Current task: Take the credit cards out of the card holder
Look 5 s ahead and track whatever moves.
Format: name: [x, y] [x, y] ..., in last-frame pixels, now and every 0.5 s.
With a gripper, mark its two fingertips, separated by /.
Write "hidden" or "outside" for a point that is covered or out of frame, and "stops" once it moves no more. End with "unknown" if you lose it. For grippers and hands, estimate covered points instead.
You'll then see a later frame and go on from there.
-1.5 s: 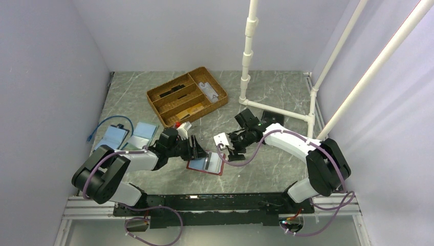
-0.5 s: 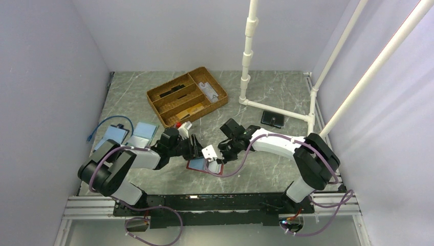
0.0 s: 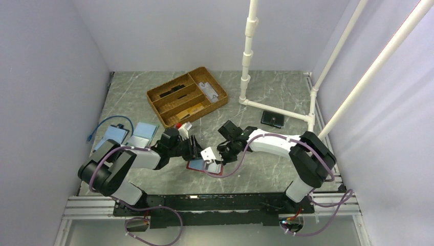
red card holder: [205, 165] [205, 165] [204, 165] [202, 165] [199, 165] [196, 166] stops
grey credit card with black stripe: [212, 164] [211, 164] [211, 164] [209, 164] [206, 165] [202, 166] [200, 166] stops
robot's left gripper: [205, 156]/[209, 155] [206, 158]/[210, 157] [206, 158]/[206, 158] [203, 159]/[203, 159] [200, 160]/[200, 160] [194, 160]/[194, 160] [192, 162]/[192, 162] [189, 162]/[189, 162] [190, 163]/[190, 163] [189, 164]/[193, 161] [193, 164]/[194, 163]
robot's right gripper: [221, 163]/[220, 163] [219, 163]/[219, 163] [219, 163]/[219, 163] [217, 162]/[217, 162] [211, 165]/[211, 164] stops

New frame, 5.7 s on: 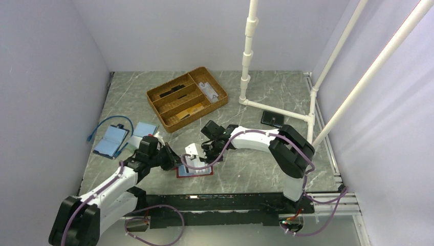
red card holder: [195, 166] [199, 163] [202, 161] stops
grey credit card with black stripe: [193, 164] [186, 158] [192, 150] [201, 136] [205, 128] [205, 119] [210, 102] hidden hidden hidden hidden
robot's left gripper: [185, 162]/[185, 162] [180, 157]/[180, 157] [187, 150]/[187, 150] [197, 128]/[197, 128] [206, 129]/[206, 129] [197, 118]/[204, 128] [164, 119]/[181, 127] [158, 117]/[176, 125] [158, 117]/[176, 125] [162, 118]/[179, 127] [167, 124]/[184, 125]
robot's right gripper: [210, 163]/[210, 163] [213, 161]/[213, 160] [223, 161]/[221, 154] [233, 142]/[230, 127] [218, 128]/[215, 115] [212, 125]/[212, 125] [211, 90]/[211, 90] [211, 86]/[211, 86] [213, 93]/[211, 88] [214, 93]/[213, 80] [225, 135]/[222, 120]

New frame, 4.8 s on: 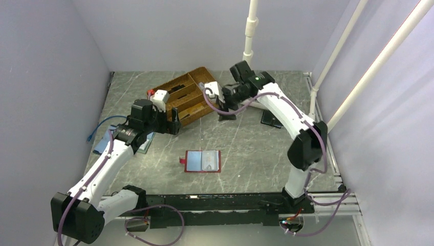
robot's left gripper: [163, 121]/[181, 125] [176, 136]/[191, 133] [185, 145]/[201, 145] [194, 151]/[212, 154] [199, 157]/[218, 160] [201, 158]/[219, 160] [199, 157]/[216, 159] [200, 158]/[217, 159] [201, 159]/[215, 160] [202, 158]/[213, 158] [204, 158]/[212, 157]
robot's right gripper: [219, 121]/[217, 105] [236, 151]/[235, 134] [239, 150]/[241, 133] [237, 150]/[240, 136] [237, 148]/[241, 132] [237, 148]/[241, 132] [237, 148]/[241, 132] [237, 148]/[241, 132] [237, 148]/[241, 132] [234, 153]/[236, 139] [224, 153]/[225, 152]

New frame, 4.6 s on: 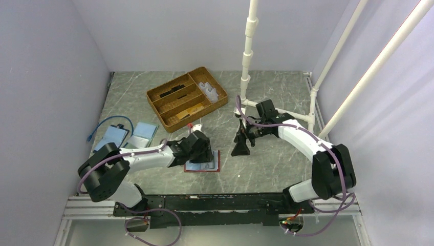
red card holder: [202, 161] [205, 162] [209, 164] [210, 163] [211, 163] [210, 164] stops
grey credit card with black stripe: [210, 161] [213, 162] stops
robot's left gripper: [203, 158]/[213, 157] [205, 159]/[213, 157] [209, 160]/[217, 159] stops
robot's right gripper: [231, 154]/[234, 142] [223, 155]/[223, 155] [220, 155]/[220, 155] [220, 154]/[220, 154] [221, 154]/[221, 154] [221, 154]/[222, 154] [220, 154]/[221, 153] [219, 155]/[220, 154] [218, 158]/[218, 156] [218, 158]/[219, 156] [217, 164]/[218, 157]

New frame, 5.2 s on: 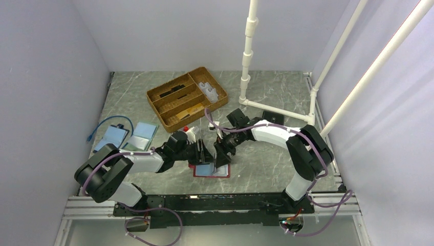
grey credit card with black stripe: [215, 164] [213, 164] [210, 164] [209, 164] [207, 164] [207, 164] [206, 164] [206, 164] [206, 164] [205, 164] [205, 161]
robot's left gripper: [210, 162]/[216, 160] [210, 162]/[215, 161] [209, 162]/[215, 160] [208, 163]/[214, 161] [208, 163]/[213, 162] [208, 163]/[213, 162] [207, 164]/[213, 163] [206, 165]/[213, 163] [204, 166]/[209, 165] [206, 165]/[206, 165] [205, 162]/[205, 162]
robot's right gripper: [215, 167]/[217, 158] [214, 165]/[218, 156] [217, 162]/[220, 156] [219, 158]/[221, 155] [220, 156]/[222, 153] [217, 158]/[218, 157] [215, 159]/[215, 159] stops

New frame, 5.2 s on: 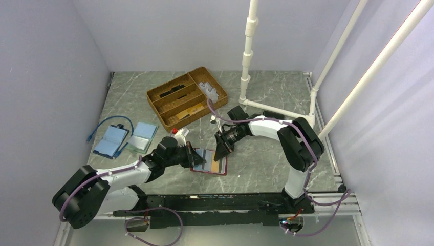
grey credit card with black stripe: [205, 160] [207, 158] [209, 155] stops
robot's left gripper: [205, 161]/[205, 161] [207, 158]/[207, 158] [209, 155]/[209, 155] [210, 154]/[210, 154] [210, 154]/[210, 154] [206, 154]/[209, 153] [205, 155]/[206, 154] [204, 155]/[204, 155] [200, 156]/[200, 156] [197, 160]/[197, 160] [195, 164]/[195, 164]

